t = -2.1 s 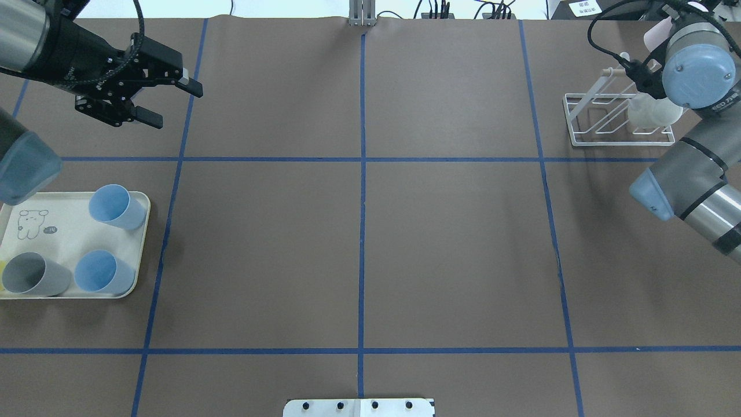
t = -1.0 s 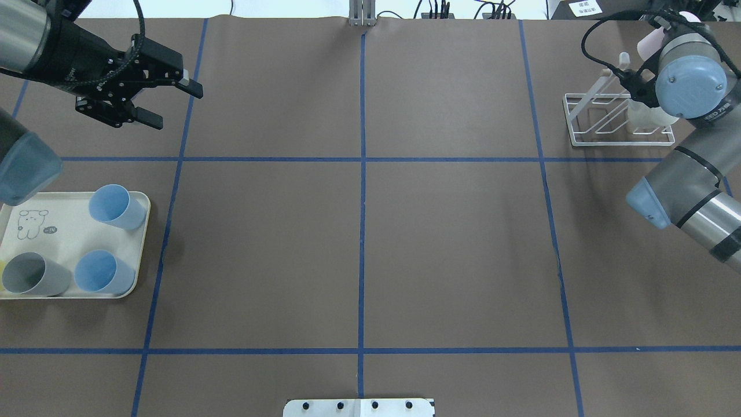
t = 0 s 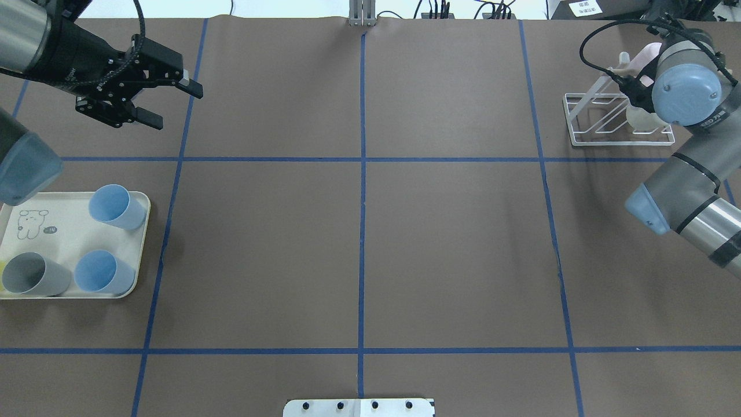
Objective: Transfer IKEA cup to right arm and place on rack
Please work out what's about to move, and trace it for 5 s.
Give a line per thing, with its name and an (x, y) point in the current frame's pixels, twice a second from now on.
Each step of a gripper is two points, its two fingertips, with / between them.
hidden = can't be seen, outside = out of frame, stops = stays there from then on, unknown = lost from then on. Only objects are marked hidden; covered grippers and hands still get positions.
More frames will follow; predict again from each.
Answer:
robot's left gripper: (164, 122)/(200, 94) (162, 120)/(198, 92) (124, 109)/(160, 87) (44, 113)/(81, 106) outside/(7, 171) outside outside outside outside outside outside
robot's right gripper: (701, 42)/(667, 17) (691, 31)/(656, 3) (662, 29)/outside (617, 53)/outside (570, 76)/(604, 31) (549, 118)/(583, 84) (546, 130)/(579, 96) stops

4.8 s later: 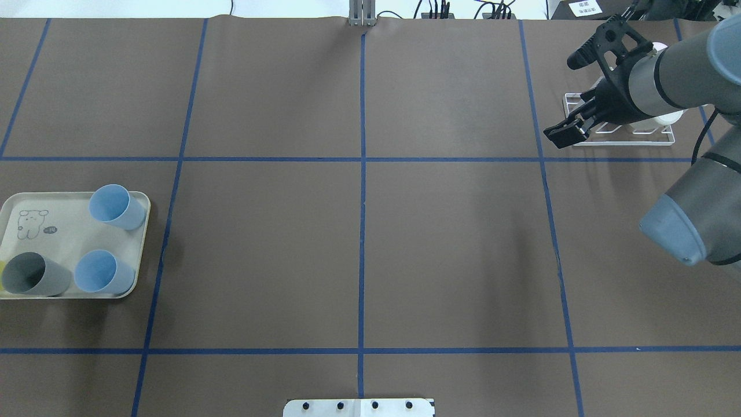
yellow cup: (1, 273) (1, 254) (1, 232) (31, 160) (63, 90) (122, 71) (188, 81) (236, 93) (265, 104) (274, 107) (283, 111)
robot's left gripper: outside outside outside outside (32, 97)/(33, 97) (86, 74)/(86, 73) (162, 94)/(163, 92) (210, 107)/(211, 106) (237, 120)/(238, 119) (250, 127)/(252, 126) (255, 129)/(256, 128)
robot's right gripper: (547, 135)/(580, 102) (546, 134)/(579, 101) (542, 131)/(575, 97) (518, 130)/(550, 94) (455, 133)/(483, 93) (395, 136)/(420, 93) (343, 138)/(366, 88) (310, 154)/(336, 104) (293, 161)/(321, 109) stops

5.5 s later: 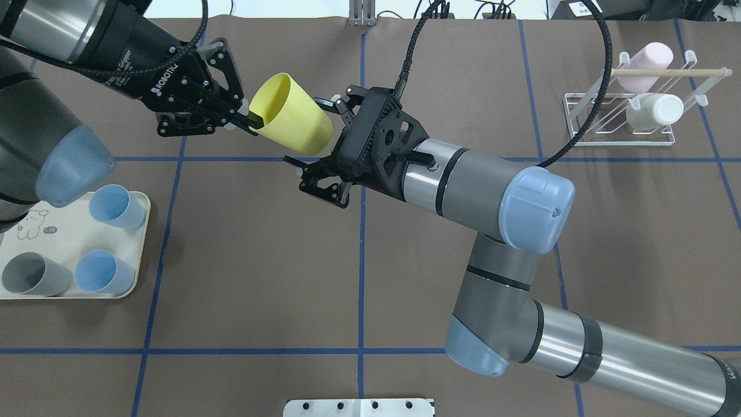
yellow cup: (291, 115) (292, 116) (295, 117) (298, 118) (332, 103) (406, 84) (505, 70) (601, 65) (636, 71) (650, 82) (655, 89)
robot's left gripper: (260, 128)/(261, 127) (262, 129)/(263, 128) (260, 133)/(268, 125) (241, 143)/(278, 102) (209, 134)/(250, 93) (158, 136)/(195, 105) (137, 132)/(173, 106) (120, 134)/(158, 112) stops
robot's right gripper: (288, 158)/(314, 106) (287, 157)/(311, 108) (295, 152)/(315, 113) (298, 152)/(319, 115) (331, 139)/(351, 103) (412, 112)/(430, 77) (522, 93)/(529, 54) (634, 76)/(627, 40) (700, 54)/(676, 26) (698, 69)/(670, 47) (690, 84)/(661, 64)

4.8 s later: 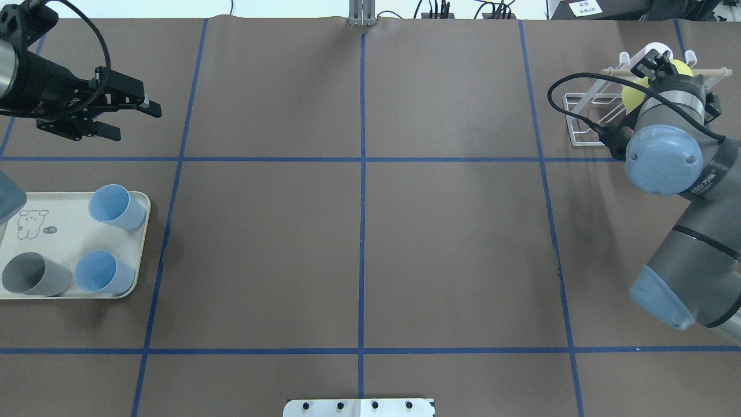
yellow cup: (656, 87) (654, 90) (651, 94) (651, 96) (629, 104) (622, 107) hidden hidden hidden hidden hidden
robot's left gripper: (121, 133)/(159, 112) (121, 134)/(159, 113) (123, 133)/(160, 112) (127, 136)/(165, 115) (128, 136)/(165, 116) (128, 137)/(165, 116) (125, 138)/(162, 118) (75, 140)/(113, 130) outside/(37, 161) outside/(14, 215) outside/(19, 251)
robot's right gripper: (693, 78)/(664, 58) (688, 85)/(658, 65) (685, 87)/(656, 69) (684, 89)/(655, 70) (687, 91)/(653, 70) (684, 90)/(648, 67) (651, 77)/(620, 49) (603, 103)/(592, 61) (547, 124)/(561, 78) (481, 127)/(517, 88) (461, 151)/(497, 113)

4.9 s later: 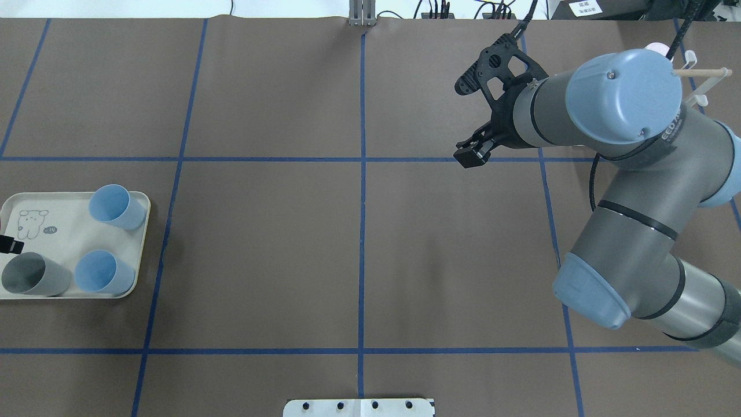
grey cup: (37, 275) (37, 275) (39, 274) (41, 271) (28, 239) (44, 152) (112, 79) (199, 72) (262, 85) (283, 101) (288, 104)
robot's left gripper: outside/(19, 246) outside/(18, 265) (8, 268)/(11, 268) (16, 268)/(16, 268) outside (2, 156)/(3, 156) (68, 81)/(69, 81) (182, 75)/(183, 74) (230, 94)/(230, 94) (246, 109)/(247, 109) (251, 112)/(252, 111)
robot's right gripper: (462, 148)/(498, 110) (460, 156)/(496, 118) (460, 157)/(495, 119) (458, 156)/(493, 118) (453, 156)/(488, 118) (422, 145)/(457, 106) (374, 142)/(410, 107) (340, 150)/(373, 109) (301, 145)/(333, 96) (287, 136)/(319, 84) (280, 141)/(311, 87)

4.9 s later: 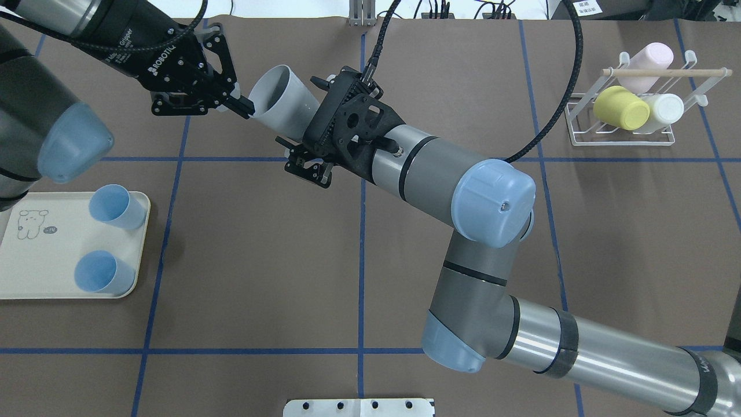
grey cup: (287, 104) (289, 103) (288, 105) (316, 82) (363, 60) (452, 39) (515, 20) hidden hidden hidden hidden
robot's left gripper: (251, 112)/(252, 111) (253, 111)/(254, 111) (254, 111)/(256, 109) (221, 105)/(258, 65) (150, 98)/(188, 66) (110, 113)/(148, 94) stops
robot's right gripper: (281, 139)/(313, 85) (278, 144)/(307, 91) (277, 134)/(300, 94) (290, 123)/(313, 83) (356, 92)/(378, 56) (455, 70)/(468, 31) (559, 37)/outside (634, 8)/outside (669, 6)/outside (664, 26)/(637, 6) (659, 41)/(632, 21)

